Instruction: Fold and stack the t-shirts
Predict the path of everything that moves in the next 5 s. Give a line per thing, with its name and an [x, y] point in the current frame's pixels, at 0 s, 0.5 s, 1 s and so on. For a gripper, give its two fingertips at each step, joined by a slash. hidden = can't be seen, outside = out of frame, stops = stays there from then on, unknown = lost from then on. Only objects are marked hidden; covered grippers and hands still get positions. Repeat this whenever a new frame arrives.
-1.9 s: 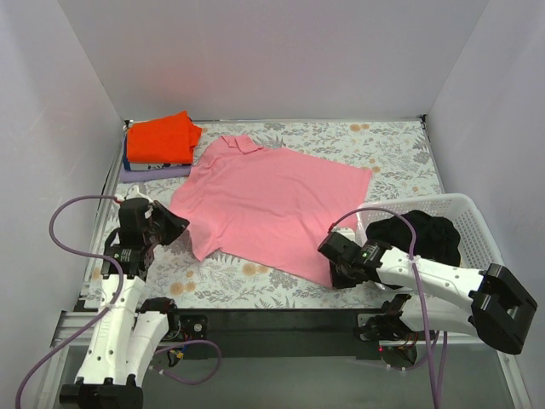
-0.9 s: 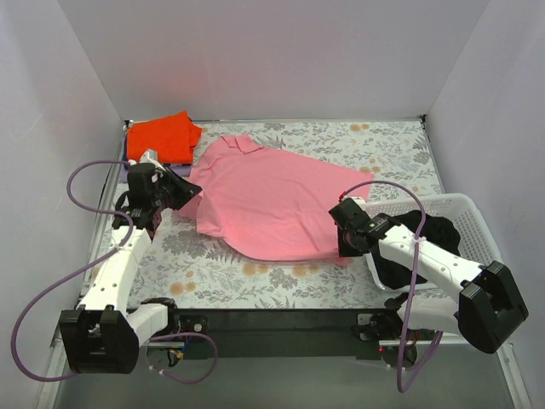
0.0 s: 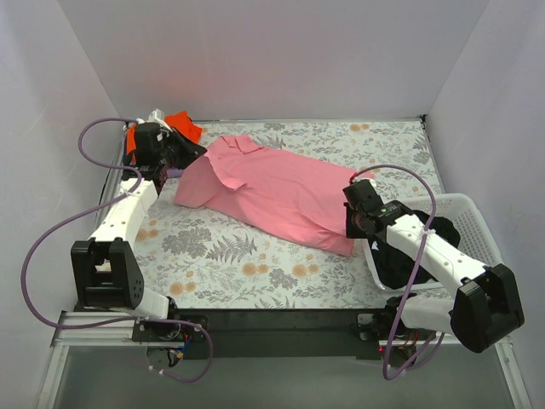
pink t-shirt: [272, 193] [272, 193] [274, 194] [274, 194] [274, 194] [274, 194] [274, 194] [270, 195] [265, 195] [264, 200] [263, 214]
robot's left gripper: [204, 150]/[206, 149] [208, 143]/[210, 142] [206, 139]/[221, 128] [171, 181]/[187, 166] [169, 207]/[181, 194] [173, 207]/[181, 198] [175, 200]/[177, 199] [165, 196]/[167, 194] [162, 199]/[163, 198] [160, 207]/[161, 206] [154, 220]/[155, 218]
robot's right gripper: [352, 233]/[352, 233] [355, 228]/[355, 228] [340, 221]/[363, 222] [326, 221]/[351, 218] [311, 227]/[334, 223] [308, 236]/[331, 230] [314, 243]/[337, 239] [325, 251]/[348, 248] [330, 255]/[348, 253] [337, 252]/[337, 252] [337, 272]/[337, 272]

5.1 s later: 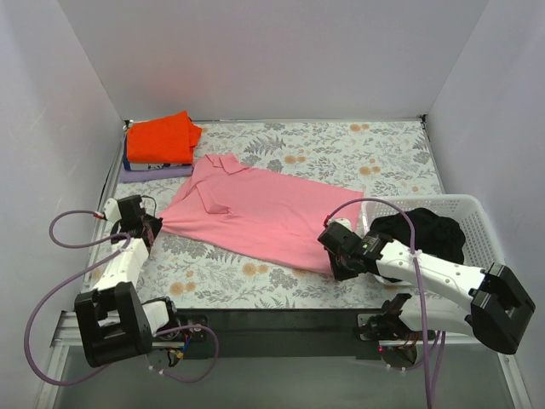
pink t-shirt: [262, 216] [260, 228] [257, 233] stops
robot's left gripper: [154, 226]/[155, 224] [149, 239]/[150, 234] [128, 236]/[138, 209] [162, 232]/[174, 209] [170, 227]/[182, 206] stops
robot's right gripper: [338, 276]/[338, 276] [339, 291]/[339, 291] [320, 277]/[343, 270] [245, 229]/[264, 214] [210, 227]/[221, 211] [210, 225]/[218, 212] [217, 222]/[217, 222] [225, 216]/[225, 216] [231, 214]/[231, 214] [235, 216]/[235, 216] [236, 216]/[239, 215]

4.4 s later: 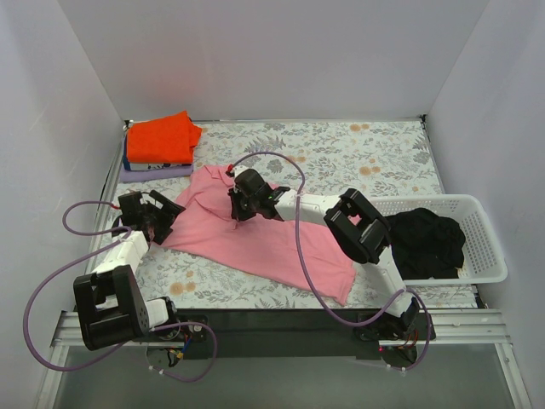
robot's left gripper: [171, 229]/[184, 208] [171, 228]/[183, 207] [158, 209]/[174, 190] [152, 222]/[168, 207] [157, 220]/[172, 208] [165, 215]/[178, 206] [169, 207]/[171, 206] [167, 202]/[173, 199] [166, 182]/[187, 171] [201, 214]/[220, 202] [202, 217]/[219, 204]
robot's right gripper: [233, 215]/[233, 215] [236, 216]/[237, 216] [229, 209]/[248, 203] [258, 209]/[279, 200] [295, 253]/[315, 245] [296, 255]/[316, 247] [299, 258]/[320, 251] [304, 266]/[324, 259] [301, 263]/[321, 255] [301, 258]/[322, 251] [302, 267]/[323, 259]

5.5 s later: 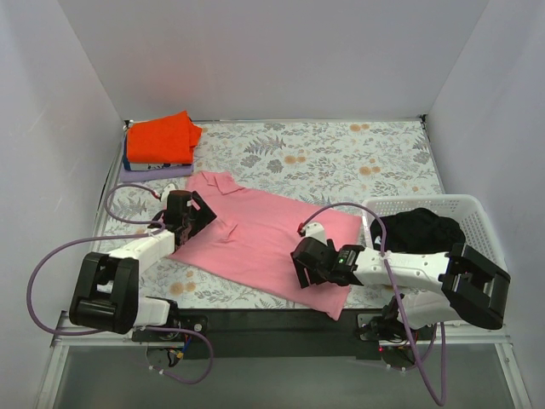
robot's left gripper: [195, 228]/[213, 214] [193, 199]/[211, 184] [207, 186]/[225, 175] [211, 182]/[226, 174] [219, 183]/[223, 180] [219, 176]/[220, 175] [208, 168]/[210, 167] [206, 172]/[208, 171] [208, 183]/[224, 172] [195, 194]/[211, 181] [176, 199]/[191, 184]
robot's right gripper: [302, 278]/[323, 270] [299, 270]/[322, 261] [317, 228]/[342, 223] [318, 225]/[342, 220] [322, 227]/[346, 223] [325, 228]/[349, 223] [320, 225]/[343, 220] [314, 214]/[337, 211] [307, 219]/[330, 215] stops

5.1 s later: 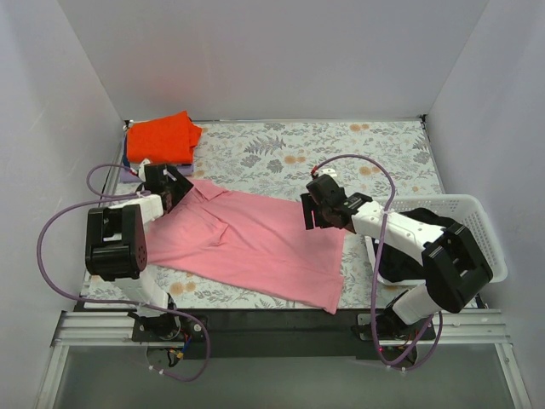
robot's left gripper: [175, 201]/[189, 186] [160, 210]/[176, 192] [159, 183]/[175, 166] [164, 182]/[181, 167] [167, 183]/[185, 169] [174, 182]/[192, 169] [175, 181]/[194, 169] [176, 181]/[195, 169] [196, 185]/[216, 175] [198, 211]/[216, 200] [198, 206]/[212, 196]
robot's right gripper: [310, 222]/[332, 218] [312, 222]/[335, 218] [312, 206]/[333, 203] [318, 205]/[339, 203] [322, 202]/[338, 201] [329, 198]/[345, 199] [332, 199]/[345, 199] [332, 202]/[341, 202] [334, 201]/[334, 201] stops

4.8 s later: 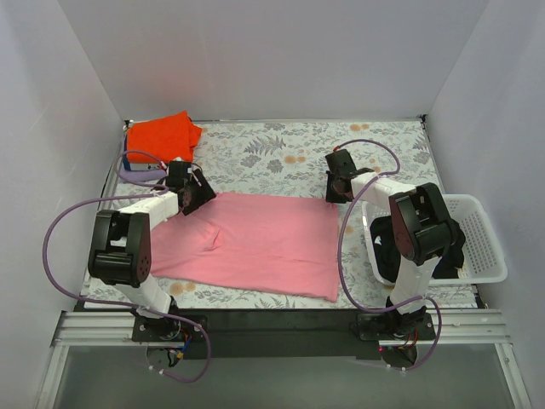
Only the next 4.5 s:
pink t-shirt: [240, 242] [240, 242] [240, 242] [241, 243] [241, 245] [241, 249] [242, 253] stops
robot's left gripper: [198, 207]/[213, 196] [198, 202]/[209, 194] [201, 198]/[203, 197] [200, 195]/[202, 194] [195, 196]/[197, 195] [186, 209]/[188, 208] [181, 215]/[182, 214] [179, 222]/[181, 220] [177, 227]/[182, 224] [178, 210]/[191, 198]
robot's right gripper: [333, 201]/[333, 201] [332, 201]/[332, 201] [333, 201]/[333, 201] [333, 205]/[333, 205] [333, 205]/[333, 205] [332, 222]/[332, 222] [334, 236]/[334, 236] [334, 245]/[334, 245] [332, 255]/[334, 254] [321, 254]/[336, 248]

